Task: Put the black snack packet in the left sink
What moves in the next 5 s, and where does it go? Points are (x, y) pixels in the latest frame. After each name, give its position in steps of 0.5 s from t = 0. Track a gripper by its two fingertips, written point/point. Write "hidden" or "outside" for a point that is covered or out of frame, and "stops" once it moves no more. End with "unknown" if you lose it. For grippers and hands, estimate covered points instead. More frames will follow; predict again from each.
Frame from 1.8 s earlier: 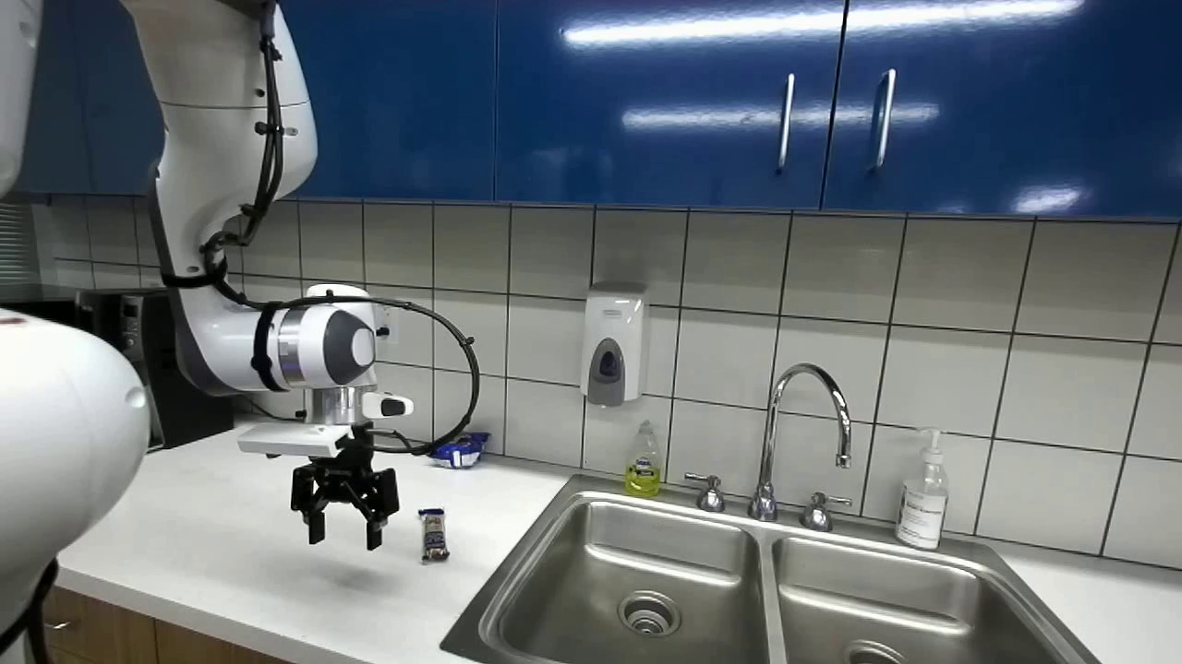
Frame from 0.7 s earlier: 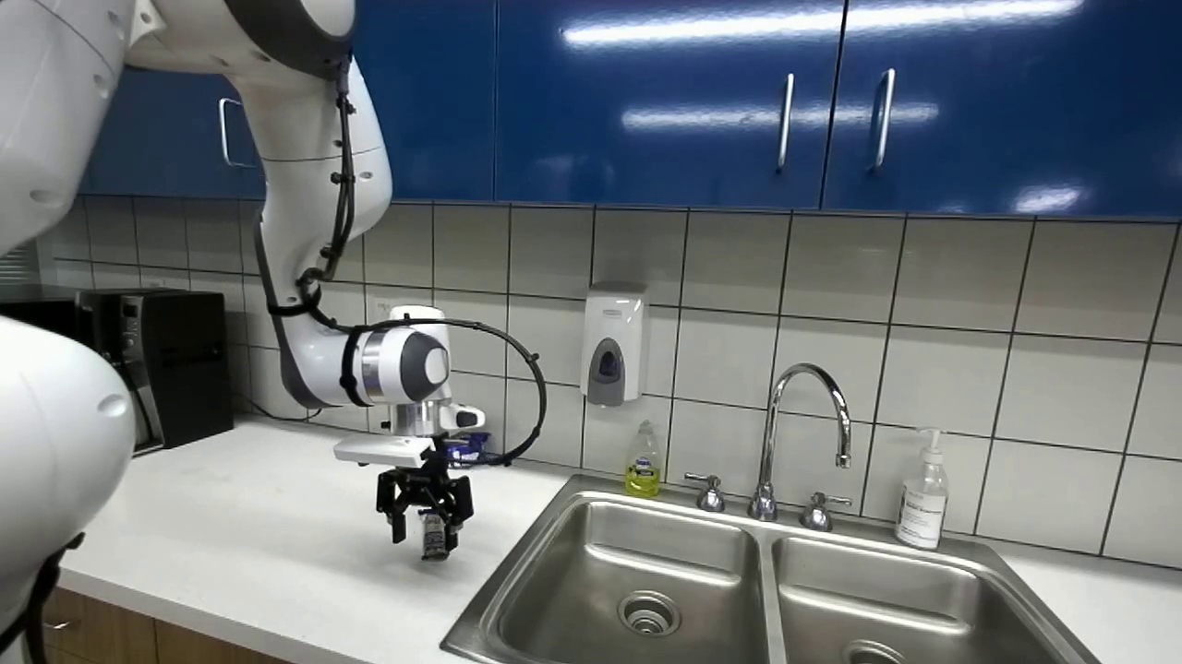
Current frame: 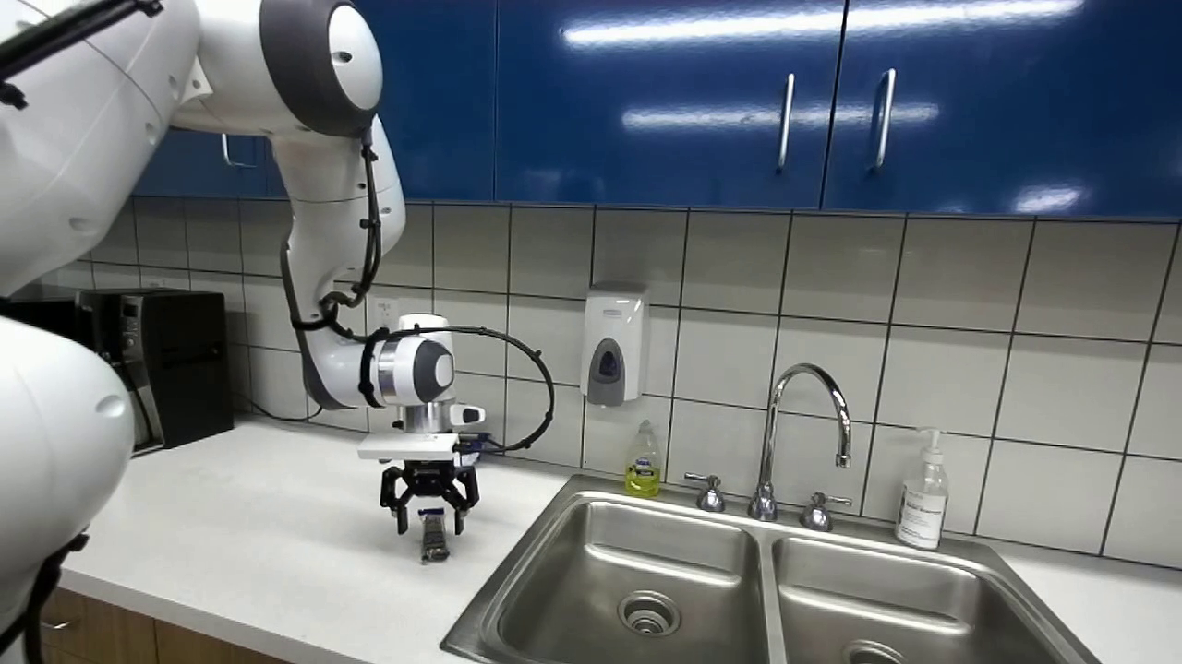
black snack packet: (432, 535) (432, 535) (432, 535) (432, 535) (432, 535) (432, 535) (432, 535) (433, 535) (435, 534) (437, 520) (436, 504)
gripper: (459, 532)/(406, 533) (457, 531)/(402, 537) (463, 528)/(408, 538) (460, 531)/(406, 541) (462, 530)/(408, 540) (462, 532)/(409, 543) (462, 535)/(410, 546) (449, 545)/(425, 549) (447, 545)/(427, 549) (449, 533)/(430, 537) (448, 512)/(428, 516)

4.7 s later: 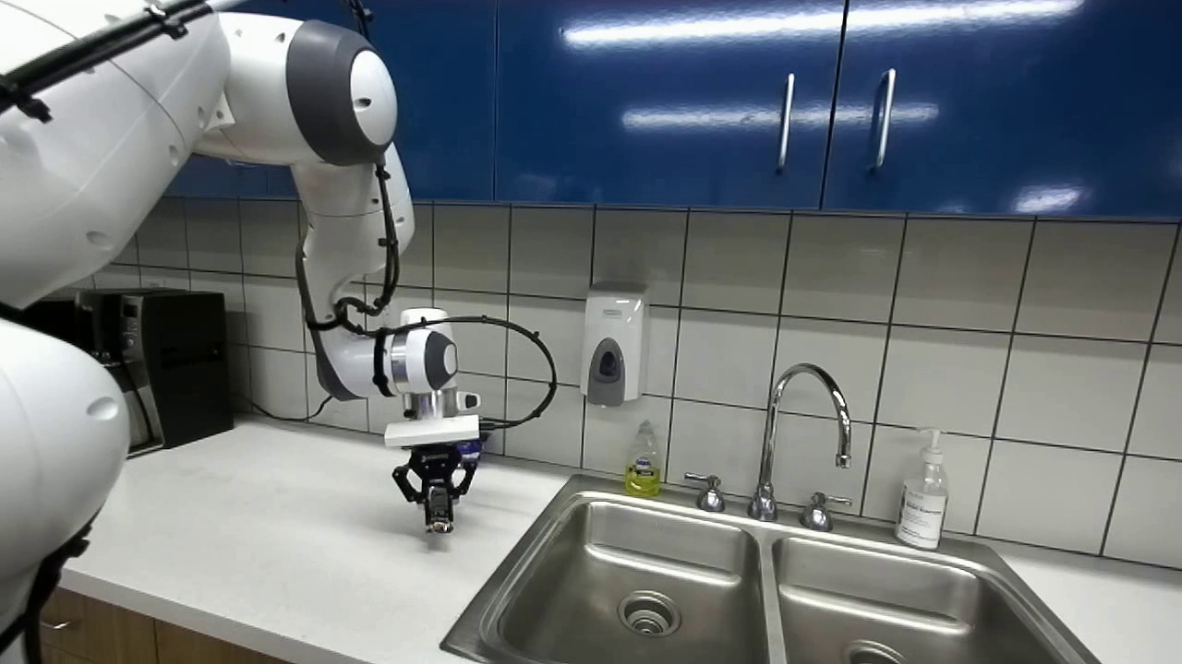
black snack packet: (438, 507) (434, 500) (452, 515) (491, 543) (545, 558) (593, 562) (612, 583) (618, 612) (616, 639) (615, 653) (618, 658)
gripper: (450, 520)/(431, 524) (447, 512)/(427, 515) (463, 524)/(442, 527) (503, 553)/(482, 552) (561, 566)/(539, 563) (608, 568)/(586, 564) (625, 597)/(604, 592) (630, 627)/(609, 622) (628, 655)/(608, 649) outside/(607, 661) outside

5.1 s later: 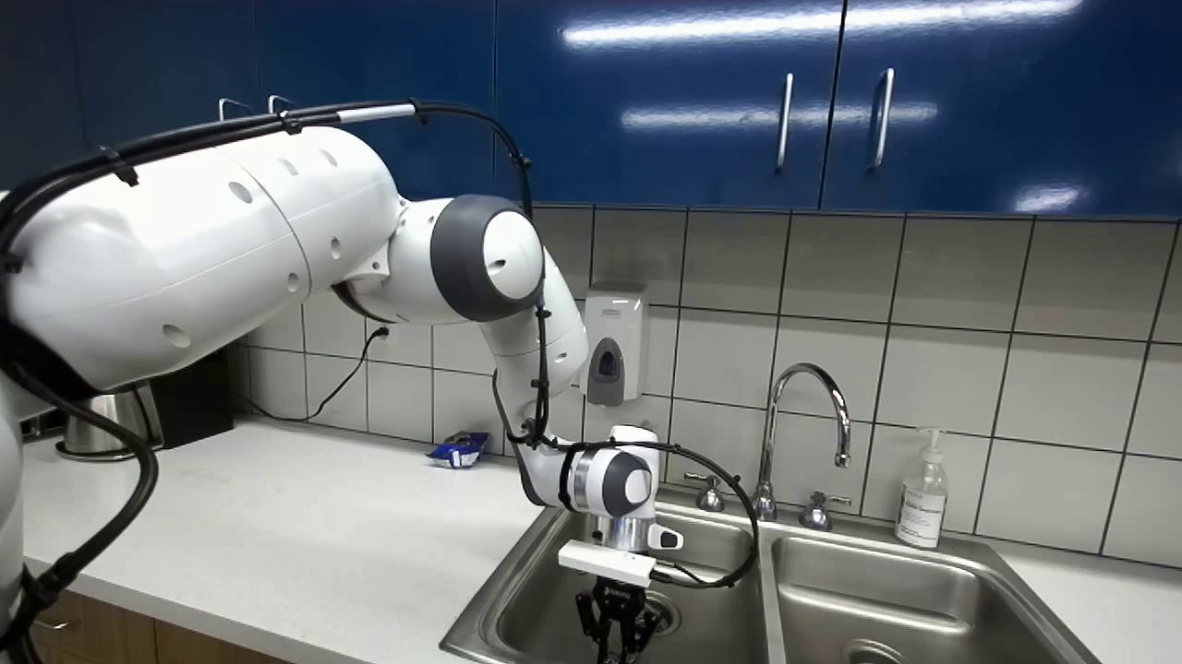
gripper: outside outside (633, 651)/(580, 637) (612, 607)/(559, 596) (578, 565)/(524, 558) (482, 551)/(423, 549) (423, 550)/(362, 550) stops

